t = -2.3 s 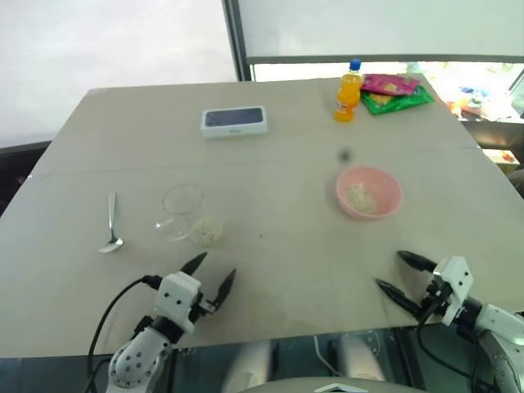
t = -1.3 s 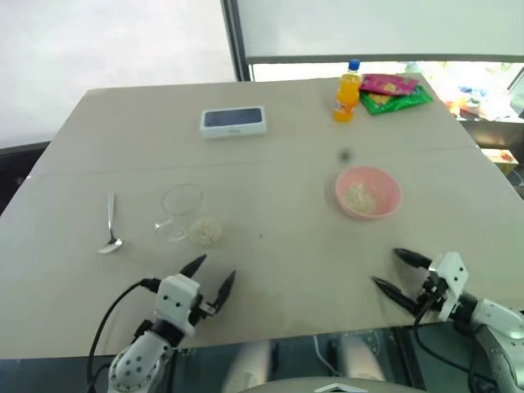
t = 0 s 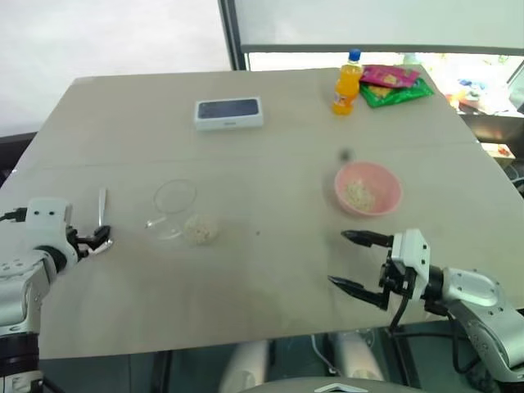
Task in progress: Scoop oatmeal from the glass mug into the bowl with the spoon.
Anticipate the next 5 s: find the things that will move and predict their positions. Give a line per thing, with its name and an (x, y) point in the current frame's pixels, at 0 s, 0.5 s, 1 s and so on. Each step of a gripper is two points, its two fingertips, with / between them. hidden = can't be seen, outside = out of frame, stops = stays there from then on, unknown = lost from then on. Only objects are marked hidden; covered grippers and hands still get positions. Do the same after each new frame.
metal spoon: (102, 224) (101, 222) (154, 152) (222, 64) (278, 75) (295, 90) (293, 100) (292, 110) stops
glass mug with oatmeal: (183, 213) (180, 214) (177, 213) (173, 213) stops
left gripper: (109, 226)/(109, 235) (104, 228)/(104, 233) (151, 160)/(154, 165) (212, 75)/(217, 79) (268, 82)/(272, 87) (284, 96)/(288, 101) (285, 107)/(289, 112) (286, 118)/(290, 123) (282, 118)/(293, 132) (269, 102)/(296, 136) (275, 107)/(294, 131)
right gripper: (341, 233)/(327, 277) (343, 230)/(329, 273) (333, 162)/(312, 191) (319, 78)/(290, 89) (298, 41)/(278, 43) (296, 36)/(289, 36) (300, 46)/(293, 46) (304, 56)/(298, 56) (308, 61)/(302, 62) (311, 61)/(305, 61) (312, 64)/(306, 65)

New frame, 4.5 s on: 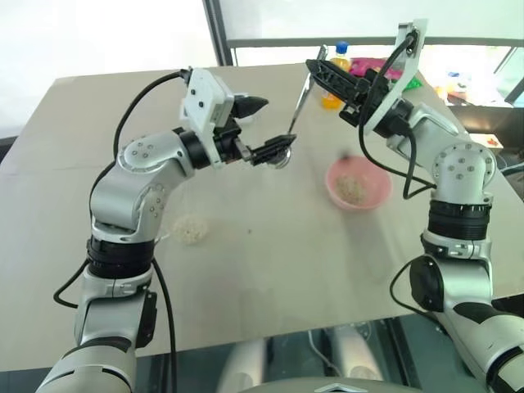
metal spoon: (296, 115) (294, 113) (292, 112) (291, 112) (298, 107) (327, 94) (346, 100) (346, 121) (340, 137) (347, 139) (356, 134)
left gripper: (269, 102)/(296, 136) (275, 107)/(294, 131) (281, 113)/(292, 126) (286, 117)/(291, 123) (278, 99)/(287, 109) (234, 34)/(249, 46) (120, 43)/(133, 49) (11, 131)/(35, 131) (68, 233)/(136, 227) (112, 238)/(165, 236) (123, 216)/(157, 216)
right gripper: (311, 61)/(305, 61) (312, 64)/(306, 65) (312, 68)/(307, 69) (313, 72)/(308, 73) (323, 68)/(318, 69) (358, 57)/(353, 59) (378, 67)/(373, 69) (376, 91)/(371, 93) (369, 106)/(364, 109) (376, 109)/(371, 111) (386, 104)/(382, 107)

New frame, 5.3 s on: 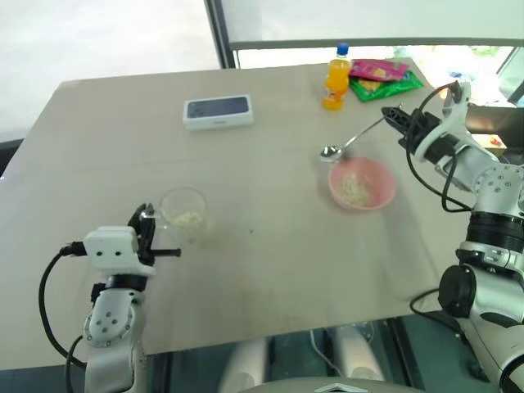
metal spoon: (356, 138) (349, 120) (318, 111) (298, 121) (279, 150) (273, 164) (291, 149) (320, 130) (333, 133) (339, 130) (373, 142)
glass mug with oatmeal: (181, 214) (204, 192) (256, 173) (266, 165) (267, 163) (269, 163) (277, 163) (288, 162) (296, 161) stops
left gripper: (144, 204)/(151, 205) (171, 178)/(178, 180) (234, 152)/(240, 156) (246, 142)/(251, 147) (250, 138)/(255, 144) (255, 137)/(260, 144) (262, 137)/(266, 144) (271, 135)/(274, 143) (277, 136)/(281, 144) stops
right gripper: (386, 107)/(382, 110) (382, 86)/(377, 88) (340, 72)/(334, 75) (314, 80)/(308, 83) (289, 117)/(283, 120) (279, 135)/(274, 138) (308, 116)/(303, 120) (352, 93)/(347, 96) (368, 102)/(363, 105) (379, 102)/(374, 105) (416, 116)/(411, 119)

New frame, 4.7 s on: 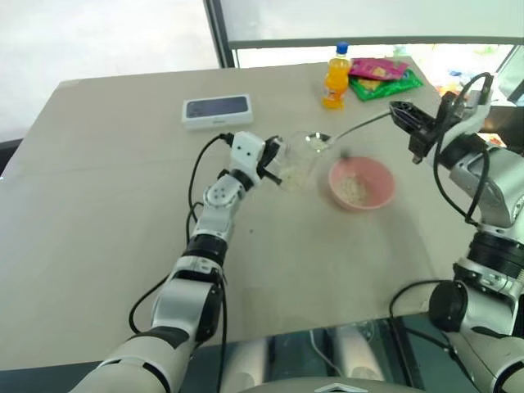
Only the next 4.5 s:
metal spoon: (352, 129) (387, 151) (382, 156) (367, 87) (333, 105) (308, 153) (303, 165) stops
left gripper: (277, 137)/(280, 145) (277, 137)/(280, 145) (276, 138)/(279, 146) (275, 140)/(279, 147) (276, 145)/(281, 151) (274, 149)/(281, 155) (273, 149)/(281, 156) (268, 153)/(275, 158) (250, 166)/(257, 170) (199, 242)/(235, 260)
right gripper: (395, 102)/(390, 105) (431, 125)/(426, 129) (398, 123)/(392, 125) (396, 44)/(389, 47) (356, 63)/(350, 66) (329, 91)/(316, 99) (330, 87)/(311, 97) (341, 89)/(321, 98) (396, 118)/(377, 126) (403, 248)/(377, 269)

